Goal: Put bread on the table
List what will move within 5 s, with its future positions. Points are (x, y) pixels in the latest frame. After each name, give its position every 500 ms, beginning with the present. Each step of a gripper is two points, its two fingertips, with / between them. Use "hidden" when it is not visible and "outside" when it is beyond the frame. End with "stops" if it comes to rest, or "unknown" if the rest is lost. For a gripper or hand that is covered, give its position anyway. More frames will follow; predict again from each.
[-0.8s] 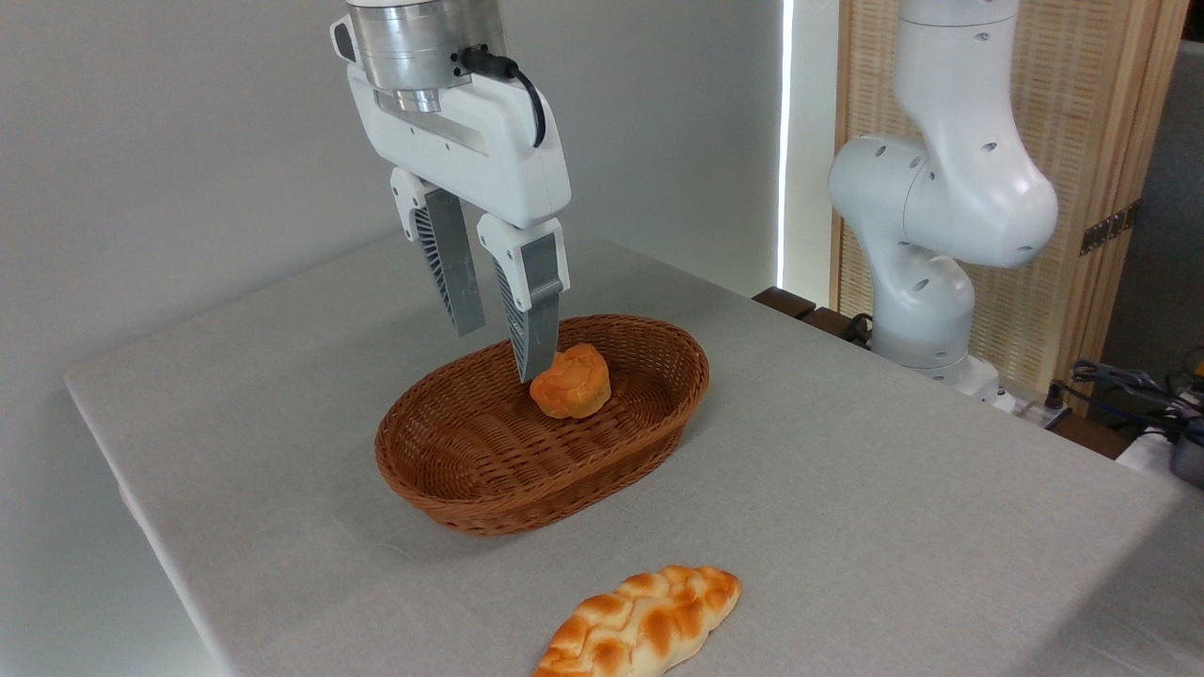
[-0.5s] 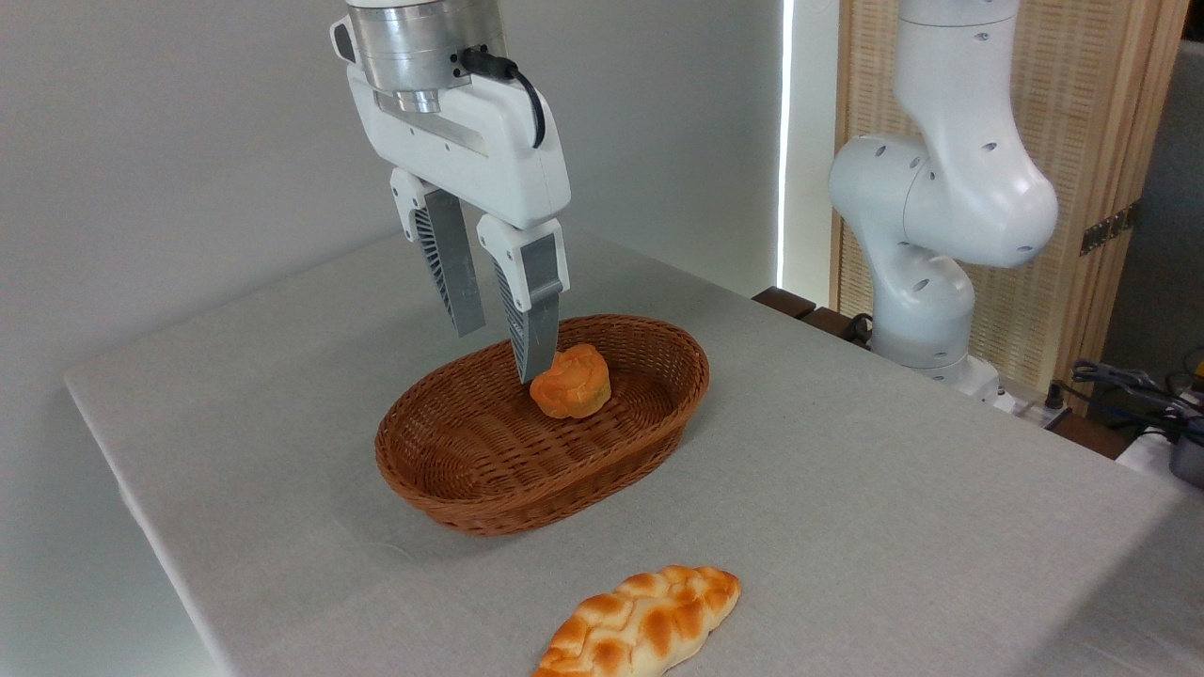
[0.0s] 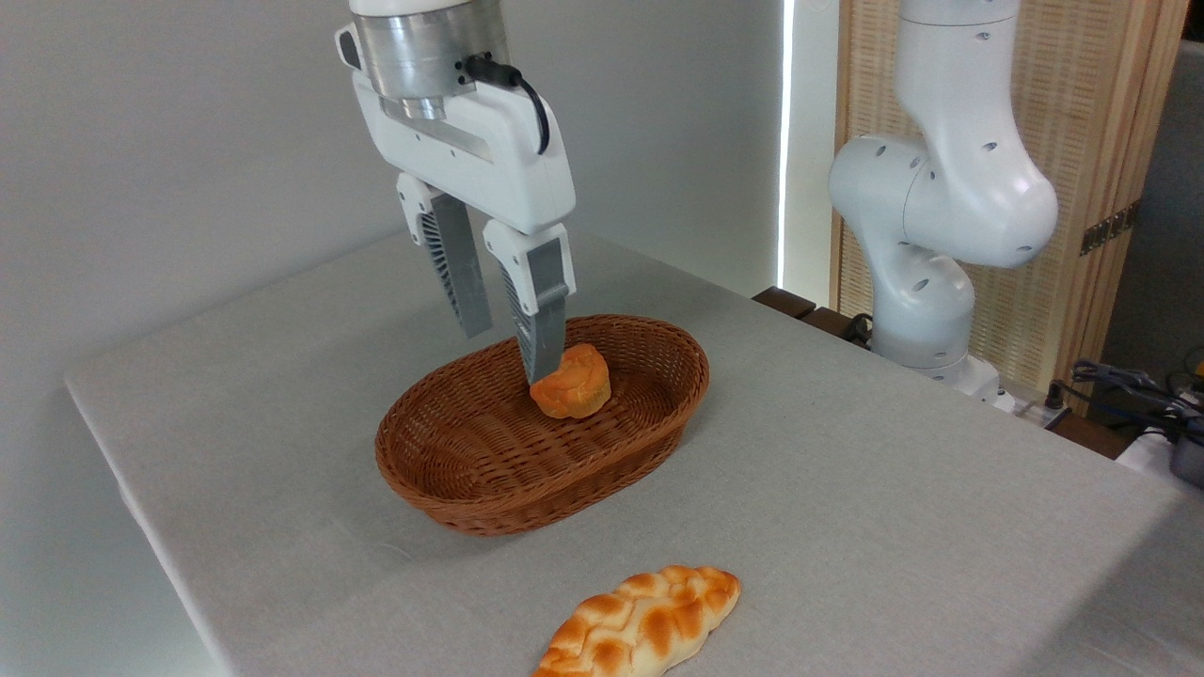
round orange bread bun: (570, 382) (570, 382) (570, 382) (568, 383) (566, 384) (567, 384) (568, 387) (565, 387) (530, 377) (636, 401) (754, 433)
robot gripper: (478, 335)/(540, 380) (561, 322)/(613, 361) (563, 359)/(596, 399) (546, 350)/(581, 392) (544, 350)/(578, 392) (556, 361)/(588, 401) (559, 369)/(586, 402) (565, 379)/(579, 396) (533, 365)/(543, 377) (637, 385)/(649, 399) (747, 409)/(765, 429)

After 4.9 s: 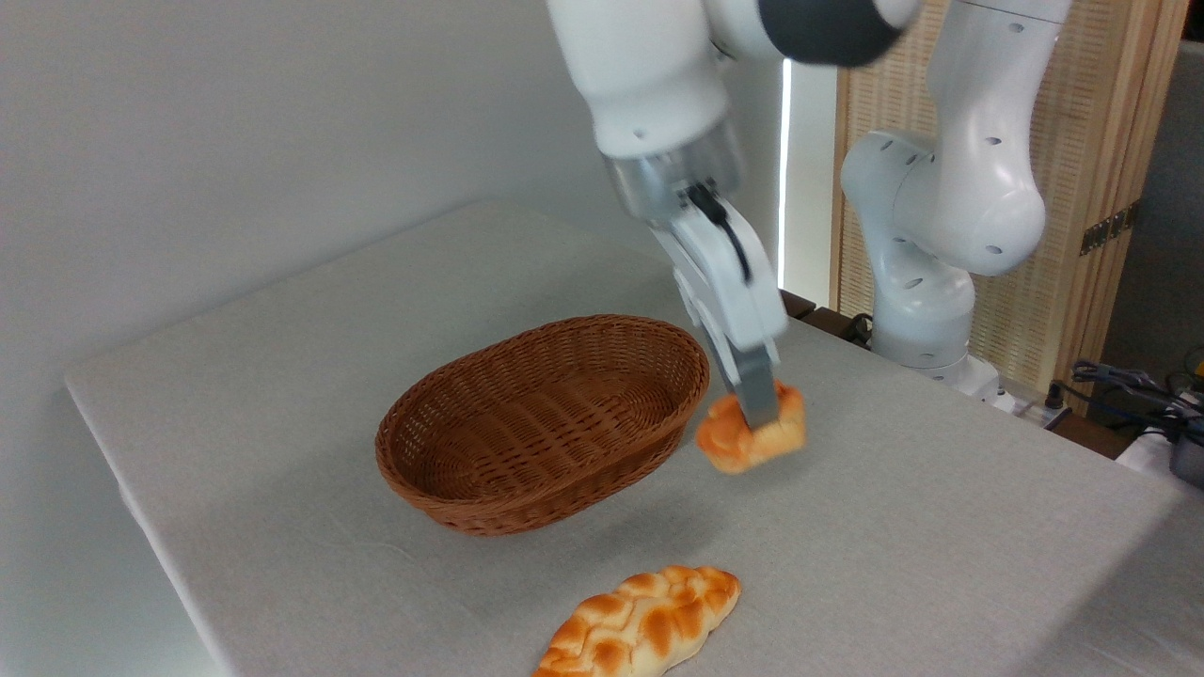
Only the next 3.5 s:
round orange bread bun: (751, 427) (769, 458) (788, 490) (803, 515) stops
robot gripper: (749, 408)/(764, 425) (742, 411)/(769, 447) (735, 415)/(773, 469) (695, 384)/(748, 450) (511, 279)/(577, 332) (474, 299)/(536, 344) (480, 309)/(544, 354) (485, 310)/(553, 355)

